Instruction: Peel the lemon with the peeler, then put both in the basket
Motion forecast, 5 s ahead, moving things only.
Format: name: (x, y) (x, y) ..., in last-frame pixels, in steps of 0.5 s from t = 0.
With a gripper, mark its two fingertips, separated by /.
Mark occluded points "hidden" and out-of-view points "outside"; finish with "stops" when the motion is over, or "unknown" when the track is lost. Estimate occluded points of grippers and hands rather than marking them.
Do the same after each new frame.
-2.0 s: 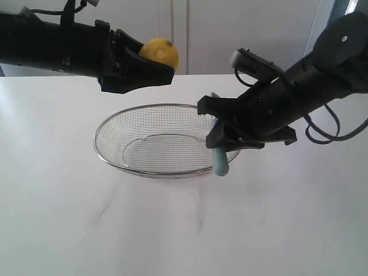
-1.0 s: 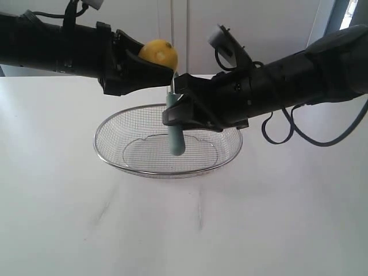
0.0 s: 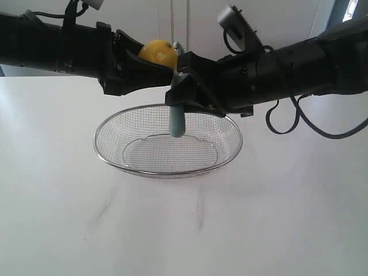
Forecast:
teal peeler: (178, 90) (181, 76) (186, 85) (185, 106) (173, 120) (175, 107) (181, 82) (189, 75) (192, 92) (175, 110) (178, 95)
robot's right gripper: (165, 100)/(176, 107) (167, 88)/(179, 95) (177, 98)/(189, 103) (172, 119)/(184, 124) (156, 127)/(167, 134) (162, 114)/(172, 121) (168, 91)/(179, 99) (174, 83)/(186, 91) (184, 114)/(196, 120) (161, 115)/(172, 123) (163, 102)/(174, 111)

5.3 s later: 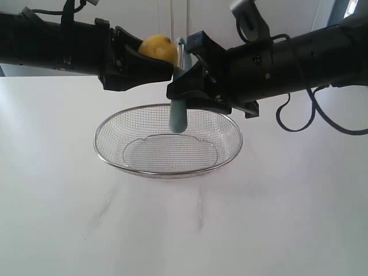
teal peeler: (180, 86) (182, 69) (187, 69) (192, 89) (192, 109) (181, 107) (180, 94) (184, 74) (186, 70) (188, 69) (198, 81)
robot's right gripper: (165, 93)/(176, 102) (167, 72)/(179, 82) (168, 74)/(180, 84) (184, 100)/(196, 107) (183, 121)/(195, 127) (165, 114)/(176, 122) (164, 108)/(175, 116) (172, 79)/(184, 88) (173, 78)/(184, 87) (175, 78)/(186, 87) (196, 93)/(208, 99)

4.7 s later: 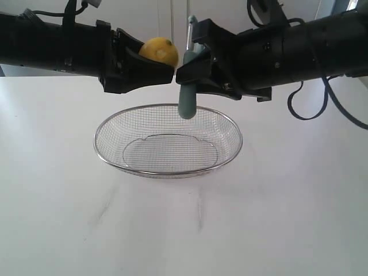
teal peeler: (189, 68) (204, 90) (210, 103) (209, 110) (204, 118) (196, 124) (192, 131) (191, 135) (190, 138) (187, 145) (187, 145)
robot's right gripper: (177, 77)/(189, 85) (205, 97)/(218, 100) (198, 118)/(211, 120) (206, 121)/(217, 120) (202, 127)/(212, 125) (199, 133)/(207, 129) (191, 142)/(199, 137) (192, 147)/(200, 141) (193, 151)/(201, 145) (188, 148)/(204, 138) (190, 132)/(207, 123)

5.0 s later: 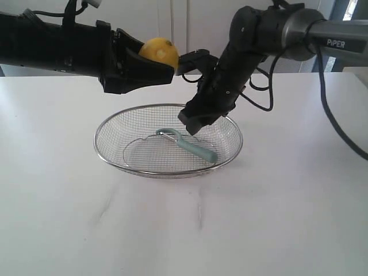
robot's right gripper: (190, 132)/(207, 123) (206, 136)/(220, 131) (225, 125)/(225, 125) (260, 106)/(260, 106) (294, 89)/(294, 89) (304, 102)/(304, 102) (314, 117)/(314, 117) (330, 107)/(330, 107) (344, 90)/(344, 90) (344, 91)/(344, 91) (361, 68)/(361, 68)

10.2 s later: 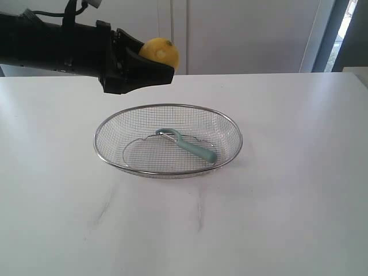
yellow lemon: (159, 56) (152, 63) (126, 87) (112, 98) (117, 105) (124, 117) (131, 119) (135, 125) (137, 132) (137, 137) (137, 145)
robot's left gripper: (165, 60)/(176, 74) (159, 68)/(172, 79) (117, 93)/(136, 108) (98, 92)/(119, 115) (110, 109)/(131, 130) (116, 114)/(138, 127) (125, 121)/(146, 134) (130, 121)/(151, 132) (131, 133)/(152, 145) (131, 133)/(152, 145) (131, 144)/(152, 156)

